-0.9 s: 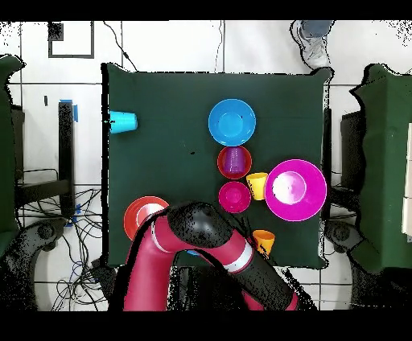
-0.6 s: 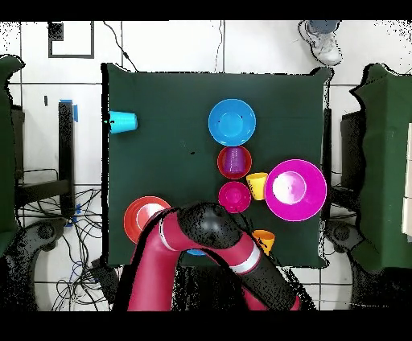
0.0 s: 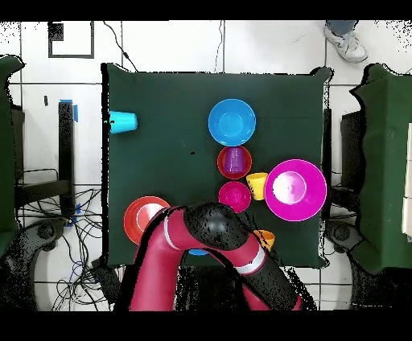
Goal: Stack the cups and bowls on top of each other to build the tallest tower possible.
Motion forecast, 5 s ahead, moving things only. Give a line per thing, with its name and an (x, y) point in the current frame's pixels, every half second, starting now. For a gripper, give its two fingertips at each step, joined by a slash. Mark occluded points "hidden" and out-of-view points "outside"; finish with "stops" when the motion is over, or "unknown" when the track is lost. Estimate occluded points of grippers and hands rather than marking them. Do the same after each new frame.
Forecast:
small pink bowl: (234, 197) (234, 197) (234, 197) (234, 197) (234, 197) (233, 195) (229, 193) stops
robot gripper: (231, 213)/(244, 214) (231, 215)/(244, 216) (233, 217)/(245, 217) (234, 216)/(247, 216) (232, 211)/(244, 210) (230, 207)/(241, 207) (227, 206)/(238, 206) (225, 204)/(236, 204) (228, 198)/(239, 198) (231, 187)/(241, 187) (232, 179)/(242, 180)

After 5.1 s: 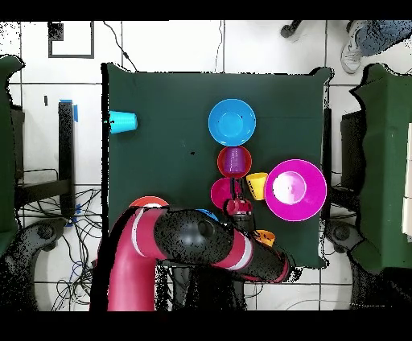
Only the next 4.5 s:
purple cup: (234, 160) (234, 160) (234, 160) (234, 160) (235, 159) (243, 155) (245, 140) (241, 128) (237, 125) (234, 117)
robot gripper: (232, 178)/(242, 178) (230, 176)/(240, 176) (229, 171)/(238, 171) (227, 167)/(236, 167) (227, 159)/(236, 160) (232, 150)/(242, 150) (237, 137)/(246, 137) (233, 127)/(243, 127) (229, 126)/(239, 125) (234, 123)/(239, 123)

